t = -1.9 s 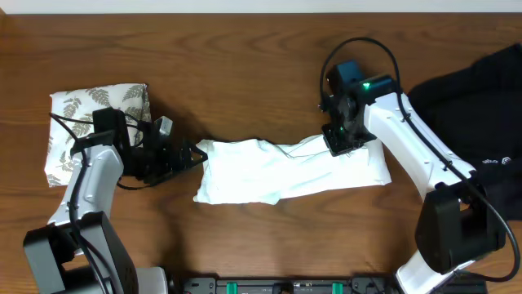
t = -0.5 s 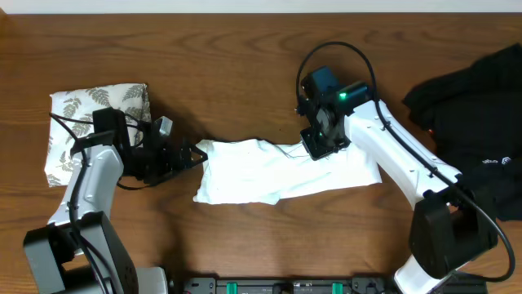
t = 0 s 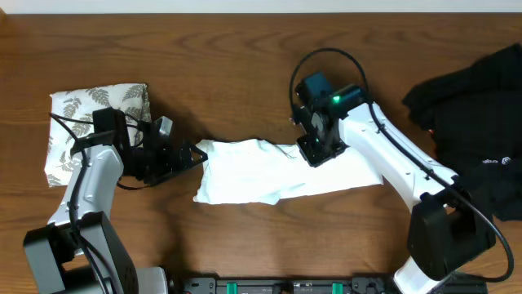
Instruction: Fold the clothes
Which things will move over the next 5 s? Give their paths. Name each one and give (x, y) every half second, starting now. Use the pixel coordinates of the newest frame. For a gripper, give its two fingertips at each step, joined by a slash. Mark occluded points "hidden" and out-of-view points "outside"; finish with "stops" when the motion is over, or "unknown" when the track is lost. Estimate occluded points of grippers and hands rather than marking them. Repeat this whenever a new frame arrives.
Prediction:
robot's right gripper: (309, 160)/(319, 155) (327, 148)/(337, 145) (319, 164)/(334, 163) (314, 161)/(324, 161) (312, 146)/(312, 146) (303, 134)/(310, 134) (337, 153)/(342, 153) (341, 170)/(349, 170) (346, 181)/(349, 181) (344, 148)/(353, 147) (345, 149)/(354, 149)

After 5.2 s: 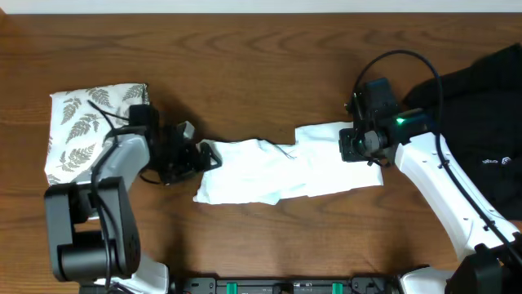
white garment: (290, 165) (291, 165) (285, 168) (241, 162) (208, 157) (221, 155) (234, 152) (244, 152) (252, 152) stops
robot's left gripper: (194, 174)/(221, 165) (221, 179)/(234, 175) (216, 188)/(217, 188) (161, 170)/(161, 170) (147, 170)/(147, 170) (176, 150)/(176, 149) (211, 147)/(211, 147) (243, 152)/(244, 151) (256, 148)/(275, 143) (264, 148)/(286, 144) (217, 148)/(239, 140)
robot's right gripper: (345, 149)/(354, 149) (345, 149)/(354, 149) (345, 149)/(354, 149) (355, 147)/(363, 147) (367, 147)/(376, 148) (366, 153)/(375, 154) (363, 155)/(372, 156) (361, 155)/(369, 157) (360, 155)/(369, 156) (358, 155)/(367, 156) (301, 132)/(304, 131)

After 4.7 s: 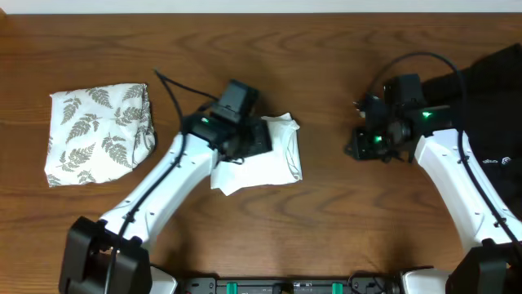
white garment: (256, 153) (256, 153) (258, 152) (258, 153) (258, 153) (258, 154) (257, 161) (252, 166) stops
robot's left gripper: (247, 146)/(269, 141) (211, 147)/(233, 139) (209, 157)/(231, 151) (208, 159)/(230, 152) (216, 155)/(239, 147) (226, 163)/(249, 156) (224, 155)/(246, 148) (217, 142)/(239, 133) (192, 146)/(222, 130) (192, 175)/(224, 156) (199, 186)/(229, 167)
robot's right gripper: (342, 148)/(348, 148) (277, 133)/(279, 132) (277, 136)/(280, 136) (281, 138)/(284, 138) (292, 107)/(297, 105) (291, 130)/(296, 128) (300, 164)/(306, 162) (292, 188)/(296, 186) (293, 172)/(297, 171) (288, 140)/(292, 138) (279, 154)/(282, 152)

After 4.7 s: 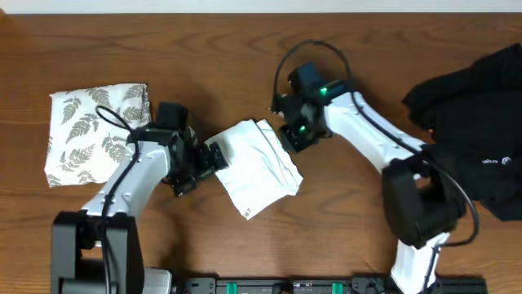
white garment: (252, 166) (252, 166) (252, 166) (254, 166) (257, 168) (259, 173) (240, 166) (192, 142) (140, 131) (122, 136) (115, 136)
robot's left gripper: (198, 185)/(228, 166) (199, 184)/(229, 166) (208, 183)/(236, 166) (228, 180)/(255, 164) (237, 182)/(248, 176) (241, 189)/(243, 188) (222, 184)/(224, 183) (175, 148)/(176, 147) (132, 138)/(134, 137) (117, 142)/(118, 142) (90, 139)/(92, 139)
robot's right gripper: (283, 149)/(287, 147) (278, 153)/(282, 151) (275, 154)/(278, 152) (275, 160)/(278, 158) (275, 160)/(278, 158) (275, 160)/(278, 158) (281, 161)/(284, 160) (302, 130)/(305, 128) (310, 128)/(313, 126) stops

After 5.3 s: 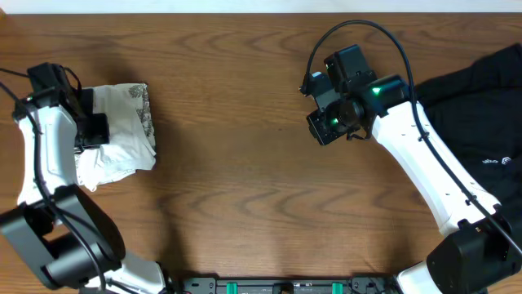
white garment: (110, 136) (101, 126) (99, 128) stops
robot's left gripper: (93, 141)/(95, 141) (68, 130)/(93, 128) (46, 130)/(89, 119) (85, 134)/(96, 128) (119, 153)/(127, 146) (140, 151)/(156, 138) (114, 111)/(136, 98) (77, 137)/(92, 112) (83, 153)/(100, 126) (74, 122)/(98, 97) (145, 106)/(183, 102)
robot's right gripper: (311, 130)/(314, 128) (311, 130)/(315, 129) (312, 133)/(315, 131) (314, 137)/(317, 135) (314, 138)/(318, 136) (314, 138)/(318, 136) (314, 138)/(318, 136) (314, 139)/(318, 137) (314, 139)/(318, 136) (301, 127)/(320, 118) (333, 88)/(372, 82)

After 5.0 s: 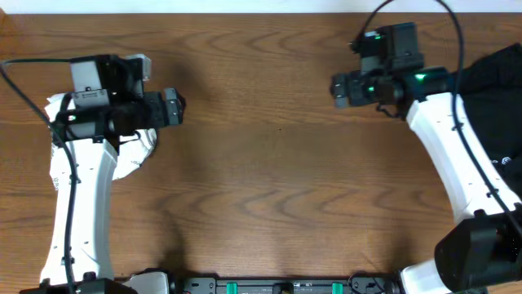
robot's left gripper: (145, 106)/(183, 102) (146, 124)/(187, 126) (148, 175)/(192, 182) (149, 183)/(193, 190) stops
robot's right gripper: (333, 88)/(372, 82) (369, 103)/(412, 102) (379, 170)/(427, 162) (375, 209)/(420, 202) (363, 218)/(406, 203) (377, 219)/(424, 207) (370, 172)/(417, 160) (367, 168)/(411, 160) stops

